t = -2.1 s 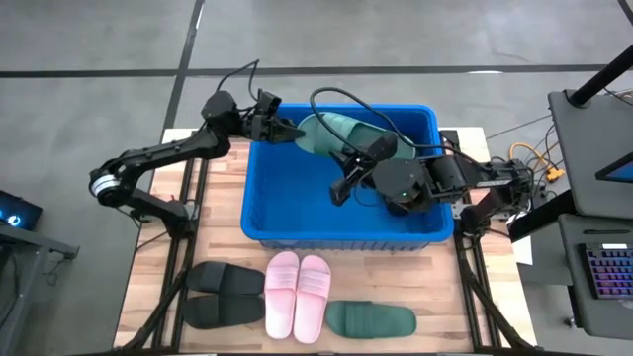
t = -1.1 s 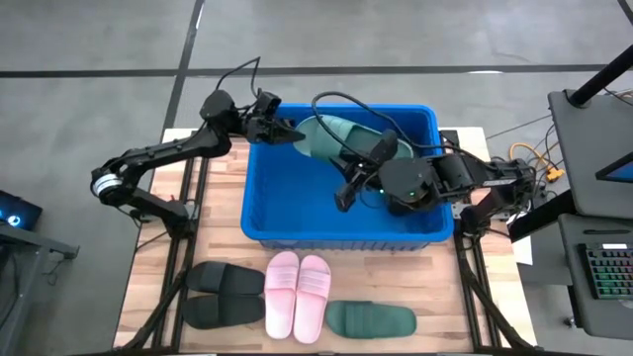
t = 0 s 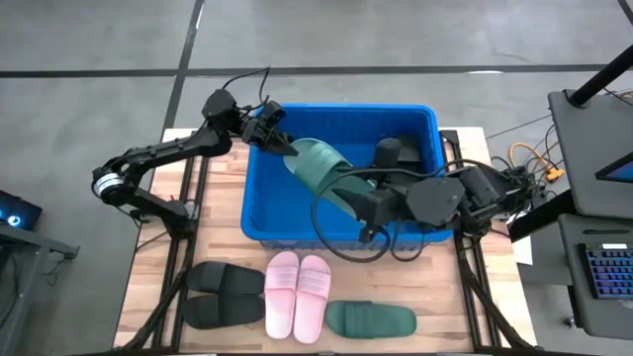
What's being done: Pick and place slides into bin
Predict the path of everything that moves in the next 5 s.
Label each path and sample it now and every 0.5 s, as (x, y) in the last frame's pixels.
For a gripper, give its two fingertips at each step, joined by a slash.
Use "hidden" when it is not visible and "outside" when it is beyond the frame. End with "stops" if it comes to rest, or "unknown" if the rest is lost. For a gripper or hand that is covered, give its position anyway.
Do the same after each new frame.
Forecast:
green slide sandal: (331, 180) (335, 176) (339, 175) (342, 177) (343, 176) (344, 175) (356, 165) (371, 146) (364, 141) (365, 157) (363, 171)
robot's left gripper: (296, 153)/(296, 152) (302, 153)/(302, 152) (304, 153)/(304, 153) (303, 155)/(303, 155) (303, 158)/(303, 157) (302, 158)/(302, 157) (309, 130)/(305, 129) (287, 91)/(279, 97) (251, 83)/(249, 97) (246, 91)/(247, 104) (246, 92)/(248, 105)
robot's right gripper: (334, 186)/(337, 169) (345, 181)/(345, 166) (348, 179)/(346, 165) (339, 180)/(336, 169) (331, 174)/(328, 165) (330, 167)/(330, 166) (353, 142)/(353, 141) (371, 118)/(371, 118) (368, 117)/(368, 117) (368, 140)/(368, 140) (362, 153)/(362, 153)

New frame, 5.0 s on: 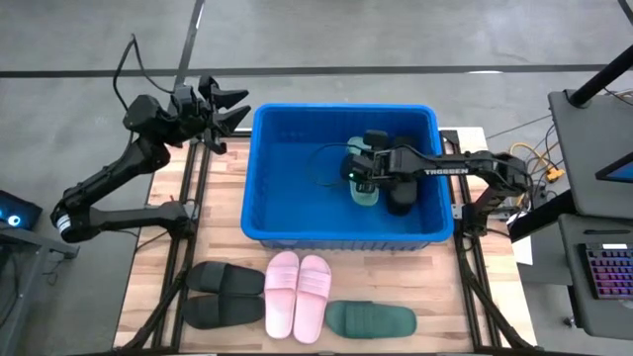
robot's left gripper: (246, 92)/(248, 105) (247, 92)/(249, 105) (248, 92)/(249, 105) (250, 92)/(251, 105) (250, 92)/(251, 105) (250, 93)/(251, 106) (252, 97)/(253, 109) (252, 97)/(253, 110) (257, 101)/(258, 112) (260, 102)/(259, 112) (264, 104)/(264, 113)
robot's right gripper: (362, 153)/(362, 153) (365, 155)/(365, 155) (367, 157)/(367, 157) (365, 156)/(365, 156) (365, 155)/(365, 155) (365, 159)/(367, 151) (371, 163)/(373, 154) (368, 156)/(372, 147) (355, 147)/(361, 142) (386, 206)/(389, 203) (388, 283)/(392, 281)

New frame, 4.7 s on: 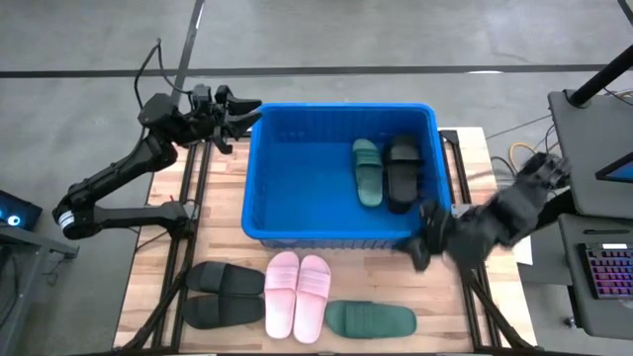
green slide sandal: (370, 319) (370, 319) (370, 319) (369, 319) (367, 321) (369, 285) (372, 239) (372, 194) (363, 161) (358, 148) (357, 142)
robot's left gripper: (260, 102)/(260, 112) (268, 107)/(267, 116) (274, 111)/(273, 120) (273, 112)/(272, 122) (273, 113)/(272, 122) (274, 117)/(272, 125) (275, 118)/(272, 125) (276, 130)/(271, 133) (283, 132)/(280, 134) (303, 122)/(298, 124) (315, 127)/(311, 129)
robot's right gripper: (391, 244)/(394, 241) (376, 308)/(383, 305) (363, 324)/(377, 321) (356, 320)/(368, 318) (359, 319)/(363, 318) (360, 316)/(360, 316) (360, 275)/(360, 275) (362, 196)/(362, 196) (351, 162)/(351, 162) (347, 149)/(347, 149) (346, 142)/(346, 142)

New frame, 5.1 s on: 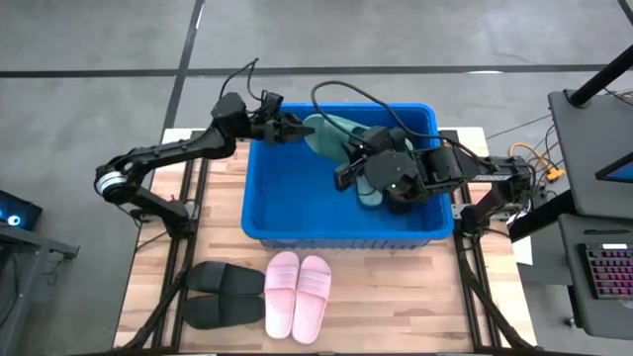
green slide sandal: (357, 141) (353, 136) (344, 144) (335, 157) (331, 165) (328, 170) (325, 175) (328, 166) (331, 157) (333, 148) (327, 149)
robot's left gripper: (316, 126)/(312, 128) (313, 124)/(312, 124) (305, 125)/(304, 125) (301, 135)/(301, 135) (301, 142)/(301, 142) (299, 146)/(299, 145) (297, 150)/(297, 149) (296, 150)/(296, 150) (299, 137)/(294, 137) (284, 114)/(276, 119) (247, 98)/(238, 108)
robot's right gripper: (344, 141)/(344, 141) (339, 135)/(339, 135) (343, 130)/(347, 126) (342, 150)/(345, 135) (327, 168)/(324, 153) (321, 169)/(318, 157) (315, 163)/(312, 152) (312, 159)/(311, 157) (316, 144)/(316, 144) (337, 122)/(337, 122) (345, 128)/(345, 128)

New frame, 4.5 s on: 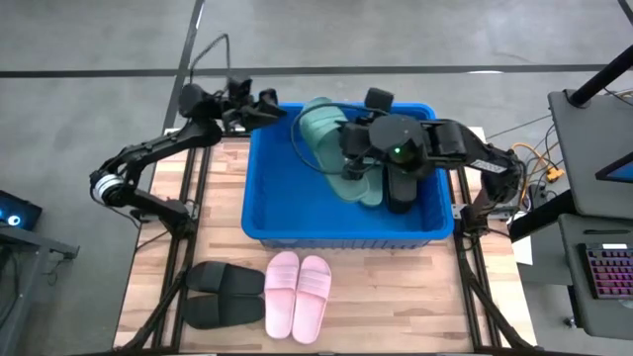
green slide sandal: (333, 148) (327, 149) (321, 151) (334, 153) (363, 157) (369, 159) (371, 164) stops
robot's left gripper: (284, 114)/(276, 119) (247, 98)/(238, 108) (232, 101)/(222, 112) (234, 100)/(225, 110) (242, 96)/(233, 105) (249, 94)/(241, 102) stops
robot's right gripper: (337, 122)/(337, 122) (345, 128)/(345, 128) (298, 136)/(298, 136) (345, 131)/(345, 131) (366, 141)/(366, 141) (372, 141)/(372, 141) (373, 147)/(373, 147) (373, 149)/(373, 148) (374, 150)/(376, 145) stops

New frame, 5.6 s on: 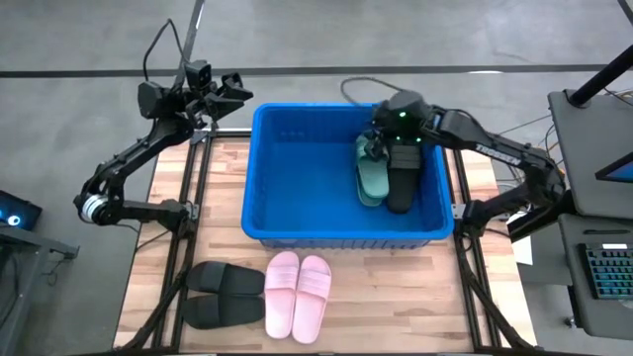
robot's left gripper: (251, 96)/(242, 103) (250, 97)/(242, 104) (241, 110)/(230, 118) (180, 81)/(172, 97) (175, 52)/(176, 62) (197, 37)/(205, 43) (238, 42)/(248, 49) (294, 109)/(300, 121) (287, 176)/(285, 185) (286, 235)/(285, 242) (279, 282)/(279, 287)
robot's right gripper: (360, 133)/(366, 124) (350, 137)/(349, 126) (341, 143)/(340, 133) (345, 135)/(346, 126) (367, 125)/(368, 116) (374, 128)/(376, 120) (371, 128)/(373, 121) (374, 123)/(376, 115) (378, 114)/(381, 107) (381, 120)/(384, 114) (382, 121)/(384, 116)

